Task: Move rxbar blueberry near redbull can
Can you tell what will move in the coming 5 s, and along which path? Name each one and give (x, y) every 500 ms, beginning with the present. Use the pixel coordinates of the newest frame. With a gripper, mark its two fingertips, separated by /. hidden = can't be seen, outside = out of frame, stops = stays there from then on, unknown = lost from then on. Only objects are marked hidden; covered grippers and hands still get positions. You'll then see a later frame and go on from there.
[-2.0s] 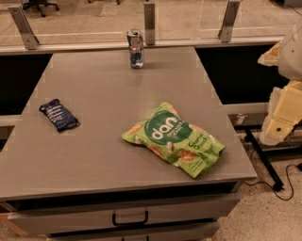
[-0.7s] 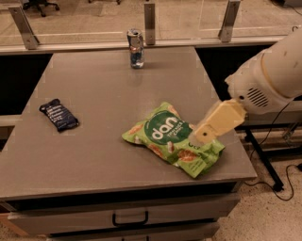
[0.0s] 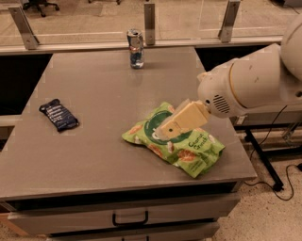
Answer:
robot gripper: (158, 135)/(198, 77) (151, 134)/(192, 78) (131, 140)/(176, 83) (104, 149)/(155, 91) (75, 160)/(133, 102) (69, 159)/(128, 101) (51, 155)/(114, 98) (41, 155)/(105, 96) (40, 152)/(102, 95) (39, 148)/(98, 93) (37, 146)/(94, 93)

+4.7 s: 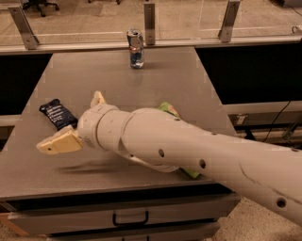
dark blue rxbar blueberry bar: (59, 115) (59, 115) (59, 115) (58, 115) (57, 115) (56, 115) (56, 115) (57, 113) (60, 110) (71, 104) (98, 93)
robot gripper: (38, 147)/(97, 93) (37, 146)/(93, 93) (36, 145)/(89, 94) (40, 141)/(77, 106) (44, 137)/(64, 118) (48, 133)/(56, 126) (50, 131)/(55, 127) (55, 127)/(57, 125) (64, 118)/(66, 115) (79, 106)/(81, 104) (107, 91)/(108, 89)

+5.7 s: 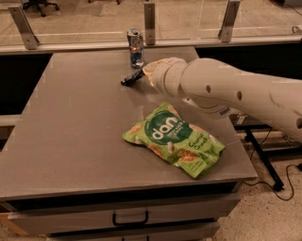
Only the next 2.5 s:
robot gripper: (143, 71)/(144, 68) (147, 67)/(148, 65) (146, 65)/(147, 63) (143, 66)/(145, 64) (139, 72)/(159, 56) (135, 76)/(181, 40)

